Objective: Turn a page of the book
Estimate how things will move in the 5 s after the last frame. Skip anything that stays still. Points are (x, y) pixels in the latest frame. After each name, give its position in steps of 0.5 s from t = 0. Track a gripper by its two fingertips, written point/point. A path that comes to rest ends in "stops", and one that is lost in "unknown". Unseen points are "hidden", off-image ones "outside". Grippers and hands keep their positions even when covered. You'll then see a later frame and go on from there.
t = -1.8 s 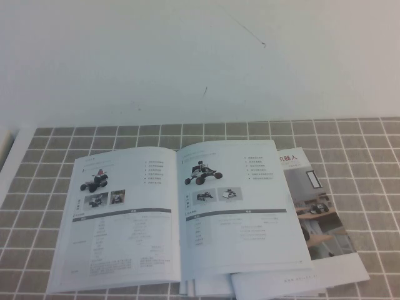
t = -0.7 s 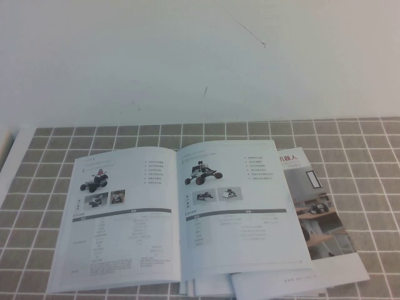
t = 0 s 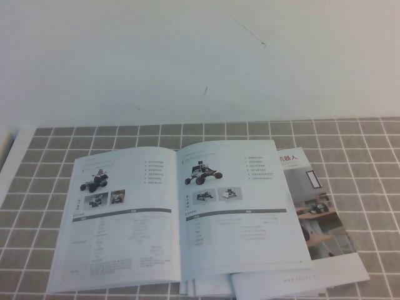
robot's left gripper: outside outside outside outside outside outside outside outside outside outside (53, 137)/(53, 137)

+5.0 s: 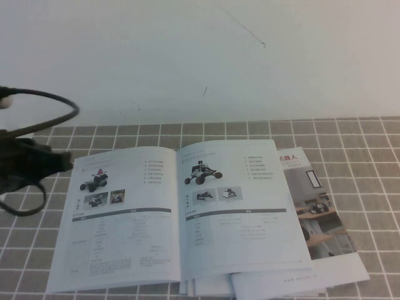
printed page with rover pictures: (238, 209) (238, 209) (238, 209) (237, 208) (235, 205) (234, 204) (235, 206) (236, 207) (236, 206) (230, 202) (229, 201)
closed brochure with photo cover: (283, 224) (283, 224) (283, 224) (283, 224) (283, 224) (283, 224) (283, 224) (283, 224) (280, 224) (275, 223) (273, 223)
robot's left gripper: (53, 137)/(53, 137) (114, 164)/(114, 164) (132, 183)/(132, 183) (133, 199)/(133, 199) (133, 200)/(133, 200) (133, 199)/(133, 199) (133, 199)/(133, 199) (133, 199)/(133, 199) (134, 199)/(134, 199) (136, 202)/(136, 202) (137, 202)/(137, 202)
robot's right gripper: outside (326, 169)/(326, 169) (275, 160)/(286, 155) (276, 182)/(292, 177) (274, 195)/(290, 191) (259, 191)/(274, 190) (243, 183)/(256, 183) (268, 185)/(283, 182) (267, 188)/(282, 186) (250, 186)/(264, 186) (240, 168)/(252, 168)

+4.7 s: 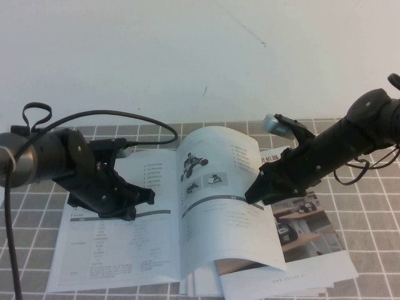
open robot catalogue: (171, 210) (174, 211) (177, 212) (180, 213) (182, 211) (180, 209) (177, 206) (178, 200) (180, 194) stops
printed page with rover pictures: (226, 199) (230, 202) (234, 205) (238, 206) (240, 205) (238, 201) (234, 195) (233, 187) (233, 181) stops
robot's right gripper: (243, 183)/(257, 184) (257, 174)/(271, 172) (269, 183)/(284, 180) (257, 185)/(271, 184) (270, 180)/(285, 178) (276, 195)/(291, 193) (262, 190)/(276, 189) (258, 173)/(272, 172) (255, 151)/(269, 151) (256, 152)/(269, 151) (258, 145)/(272, 145)

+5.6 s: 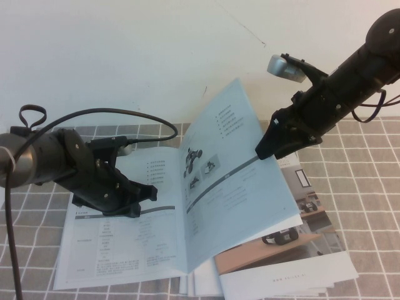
open robot catalogue: (179, 194) (177, 194) (176, 194) (181, 199) (184, 210) (184, 209) (184, 209) (184, 209) (184, 209) (184, 207) (184, 204)
printed page with rover pictures: (231, 180) (230, 179) (229, 179) (238, 187) (242, 204) (241, 202) (242, 202) (241, 201) (242, 202) (232, 194) (217, 182)
robot's right gripper: (254, 139)/(267, 139) (250, 136)/(262, 136) (252, 119)/(265, 117) (254, 130)/(266, 128) (273, 160)/(287, 157) (268, 179)/(283, 177) (272, 183)/(287, 181) (269, 166)/(285, 165) (270, 175)/(285, 175) (260, 174)/(274, 173) (234, 156)/(244, 160)

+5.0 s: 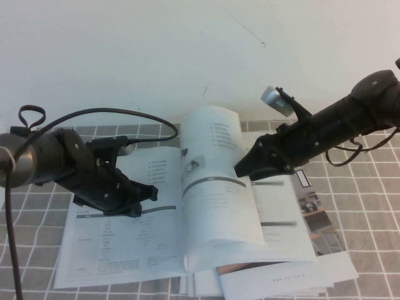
printed page with rover pictures: (217, 182) (193, 178) (201, 166) (201, 169) (179, 167) (176, 169) (138, 184) (123, 212) stops
robot's left gripper: (144, 199)/(144, 199) (146, 197)/(146, 197) (146, 193)/(146, 193) (143, 140)/(143, 140) (235, 199)/(235, 199) (241, 199)/(241, 199) (193, 171)/(193, 171) (168, 191)/(168, 191) (147, 218)/(147, 218) (154, 192)/(154, 192) (40, 131)/(40, 131)
robot's right gripper: (234, 156)/(244, 160) (211, 145)/(219, 149) (193, 125)/(198, 132) (187, 120)/(192, 128) (172, 128)/(178, 136) (173, 124)/(179, 130) (188, 129)/(196, 127) (227, 193)/(228, 192) (228, 203)/(228, 203) (258, 122)/(258, 122) outside

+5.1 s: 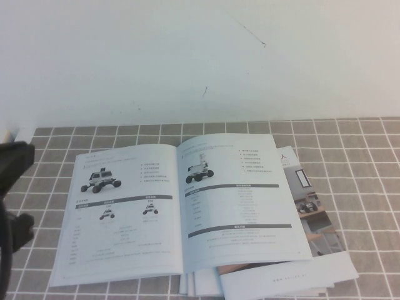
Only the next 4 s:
robot's left gripper: (24, 138)/(24, 138) (3, 196)/(3, 196) (8, 204)/(8, 204) (21, 211)/(21, 211) outside outside outside outside outside

